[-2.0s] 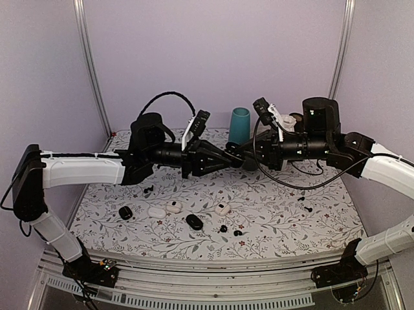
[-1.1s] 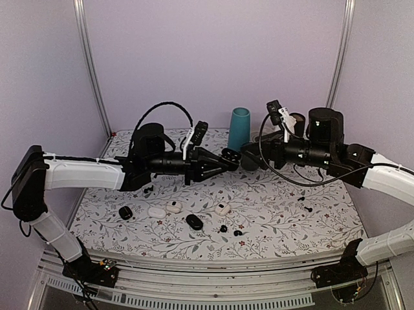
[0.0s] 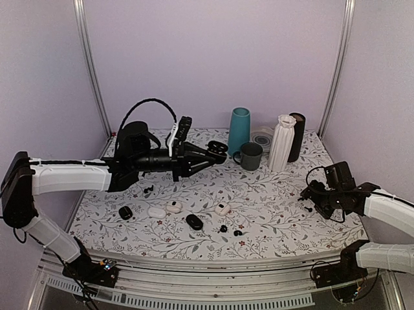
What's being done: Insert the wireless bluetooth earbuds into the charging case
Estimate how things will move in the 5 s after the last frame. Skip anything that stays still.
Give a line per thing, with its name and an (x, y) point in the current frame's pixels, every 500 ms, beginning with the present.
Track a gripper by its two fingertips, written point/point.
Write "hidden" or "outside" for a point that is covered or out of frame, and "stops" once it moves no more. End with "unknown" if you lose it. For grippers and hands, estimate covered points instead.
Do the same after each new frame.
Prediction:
black stem earbud: (301, 198) (301, 198) (301, 198) (299, 198) (296, 197) hidden hidden hidden (290, 194) (285, 194) (274, 194)
black stem earbud: (309, 209) (309, 209) (309, 209) (305, 206) (300, 200) (291, 202) (288, 209) stops
robot's right gripper: (302, 193)/(317, 207) (306, 197)/(313, 212) (309, 202)/(311, 213) (307, 198)/(310, 205) (300, 196)/(303, 199) (289, 199)/(293, 201) (287, 202)/(295, 206) (288, 198)/(298, 202) (291, 192)/(295, 194) (290, 191)/(292, 191) (276, 197)/(277, 197)

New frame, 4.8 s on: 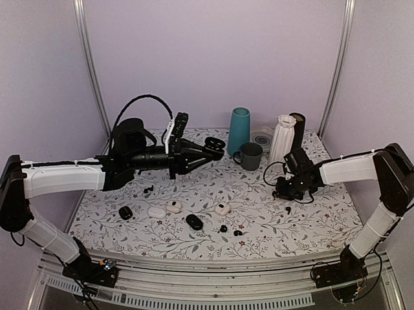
black stem earbud: (288, 209) (288, 209) (288, 209) (286, 210) (285, 209) (287, 209) (285, 210) (280, 208) (275, 208) stops
robot's right gripper: (278, 194)/(279, 195) (280, 195)/(282, 196) (287, 204)/(293, 206) (285, 211)/(292, 213) (274, 205)/(282, 207) (283, 204)/(291, 206) (283, 207)/(292, 208) (278, 205)/(286, 207) (269, 205)/(277, 206) (275, 208)/(281, 209) (273, 210)/(277, 211)

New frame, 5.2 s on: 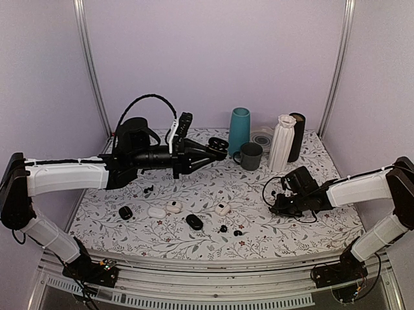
black open charging case: (218, 149) (219, 150) (223, 157) (223, 157) (223, 157) (223, 157) (222, 156) (221, 153) stops
black stem earbud: (272, 210) (268, 208) (262, 214) (266, 213) (266, 213) (266, 213) (266, 213) (266, 211) stops
robot's left gripper: (214, 154)/(215, 158) (215, 155)/(216, 159) (219, 162)/(220, 166) (219, 162)/(220, 166) (219, 162)/(220, 166) (219, 162)/(220, 167) (218, 161)/(219, 165) (217, 158)/(218, 163) stops
robot's right gripper: (272, 210)/(275, 210) (268, 207)/(270, 208) (261, 215)/(264, 216) (268, 209)/(272, 211) (266, 210)/(272, 213) (264, 214)/(269, 219) (262, 211)/(267, 217) (263, 205)/(268, 210) (261, 204)/(268, 208) stops

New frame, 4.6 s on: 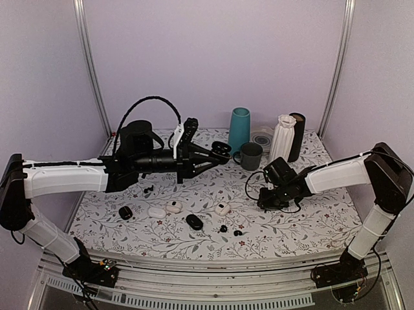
black open charging case: (221, 152) (221, 152) (221, 154) (221, 154) (218, 146) (222, 148) (238, 148) (240, 146) (240, 146) (238, 145) (236, 145)
robot's left gripper: (217, 158)/(218, 162) (217, 158)/(218, 162) (217, 159)/(218, 163) (216, 158)/(218, 163) (214, 151)/(217, 155) (219, 154)/(222, 157) (236, 153)/(238, 156) (236, 150)/(239, 152) stops
robot's right gripper: (258, 204)/(266, 204) (259, 206)/(266, 205) (259, 208)/(265, 206) (261, 207)/(264, 207) (263, 199)/(266, 199) (265, 148)/(269, 149) (247, 123)/(251, 123) (238, 124)/(243, 124) (235, 125)/(239, 125) (233, 131)/(237, 130) (230, 133)/(234, 132)

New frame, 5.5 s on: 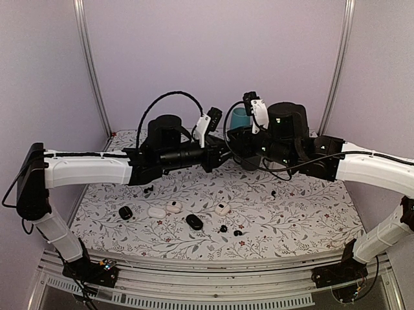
black open charging case: (235, 144) (234, 145) (235, 147) (234, 153) (233, 162) (232, 168) (233, 171) (232, 169) (228, 154) (222, 143) (224, 145)
robot's left gripper: (235, 146)/(238, 149) (234, 147)/(237, 150) (232, 150)/(234, 153) (230, 157)/(230, 162) (227, 167)/(225, 171) (226, 172)/(224, 176) (227, 175)/(225, 179) (227, 174)/(226, 178) (222, 156)/(224, 159) (218, 147)/(221, 150) (220, 150)/(223, 154)
robot's right gripper: (227, 134)/(234, 133) (226, 136)/(237, 134) (240, 124)/(253, 124) (232, 135)/(244, 130) (227, 145)/(238, 135) (227, 150)/(237, 138) (226, 154)/(234, 141) (225, 155)/(233, 141) (227, 133)/(240, 131) (219, 132)/(227, 135) (217, 135)/(224, 138)

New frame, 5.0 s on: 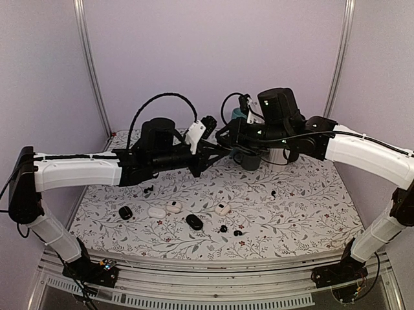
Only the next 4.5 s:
robot's right gripper: (217, 135)/(224, 138) (215, 138)/(220, 140) (216, 140)/(219, 141) (215, 143)/(219, 144) (213, 143)/(219, 145) (214, 143)/(218, 144) (213, 144)/(221, 146) (214, 144)/(221, 146) stops

